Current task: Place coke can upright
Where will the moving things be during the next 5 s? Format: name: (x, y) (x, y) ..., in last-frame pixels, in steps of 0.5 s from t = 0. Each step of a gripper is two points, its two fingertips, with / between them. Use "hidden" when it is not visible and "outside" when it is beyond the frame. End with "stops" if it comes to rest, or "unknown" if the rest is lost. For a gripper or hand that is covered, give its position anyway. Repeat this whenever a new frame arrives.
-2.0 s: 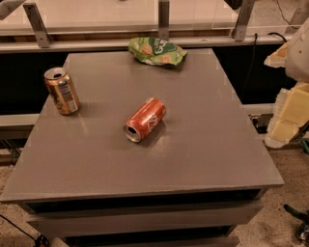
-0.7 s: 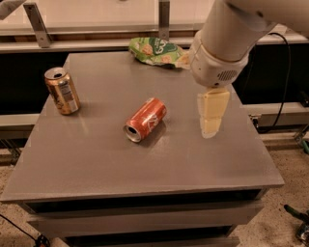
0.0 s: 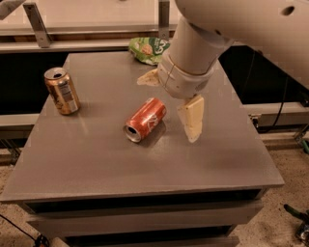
robot gripper: (139, 82)/(193, 140) (123, 99)/(187, 145) (115, 106)/(183, 145) (110, 110)/(179, 142) (104, 115)/(174, 139) (101, 118)/(169, 139) (102, 119)/(168, 141) (108, 121)/(165, 142) (121, 126)/(157, 143) (123, 125)/(152, 140) (124, 125)/(150, 139)

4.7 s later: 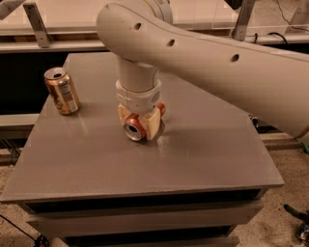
red coke can: (144, 120) (144, 120) (146, 114) (162, 98) (169, 92) (172, 89) (175, 87) (174, 86) (173, 85) (169, 88) (159, 97)
robot gripper: (124, 125)/(150, 138) (123, 125)/(149, 139) (126, 118)/(151, 133) (141, 98)/(162, 117) (149, 89)/(166, 110) (152, 86)/(166, 106) (156, 83)/(167, 103) (155, 78)/(162, 99) (154, 75)/(160, 96) (152, 75)/(155, 96) (147, 80)/(146, 101)

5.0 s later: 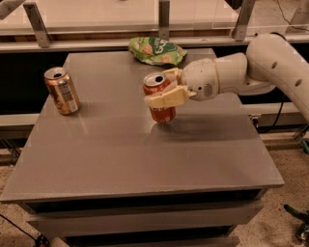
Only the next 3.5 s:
red coke can: (159, 97) (156, 96) (153, 94) (155, 98) (157, 101) (159, 105) (160, 108) (160, 108)
robot gripper: (147, 80)/(146, 101) (145, 77)/(143, 99) (142, 74)/(141, 96) (145, 78)/(144, 101) (147, 82)/(146, 105) (148, 83)/(153, 116) (148, 84)/(160, 126) (155, 76)/(169, 131)

